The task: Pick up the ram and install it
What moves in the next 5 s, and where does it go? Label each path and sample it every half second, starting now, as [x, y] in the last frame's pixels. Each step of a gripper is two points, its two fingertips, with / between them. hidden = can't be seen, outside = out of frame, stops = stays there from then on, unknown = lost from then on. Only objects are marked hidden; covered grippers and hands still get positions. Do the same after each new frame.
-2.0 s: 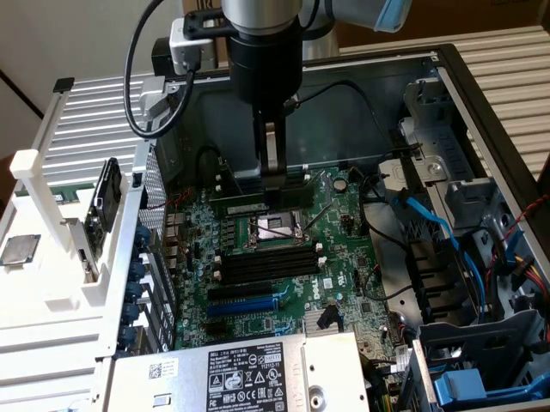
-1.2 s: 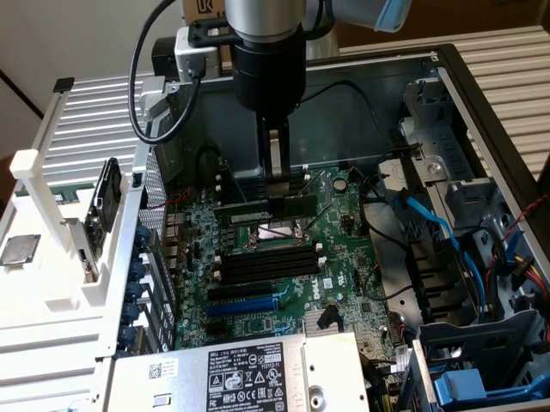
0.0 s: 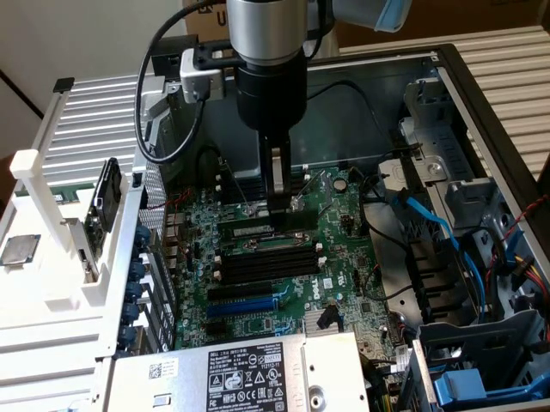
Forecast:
green RAM stick: [268, 226] [269, 231] [269, 235] [269, 237] [269, 240] [269, 242] [269, 244] stops
black robot gripper: [278, 226]/[278, 220] [279, 231]/[278, 225] [279, 235]/[279, 229] [280, 237]/[279, 231] [280, 240]/[279, 234] [280, 242]/[279, 236] [280, 244]/[279, 238] stops

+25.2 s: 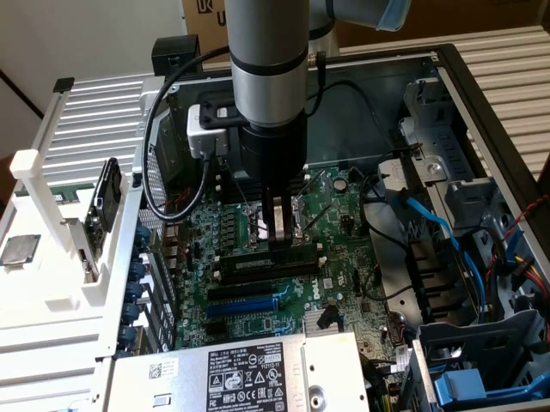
black robot gripper: [279, 262]/[278, 256] [279, 262]/[278, 256] [279, 263]/[278, 257] [279, 264]/[278, 258] [279, 265]/[278, 258] [279, 266]/[278, 258] [279, 266]/[278, 258] [279, 267]/[278, 257] [278, 264]/[277, 253] [277, 258]/[276, 247] [276, 251]/[275, 240]

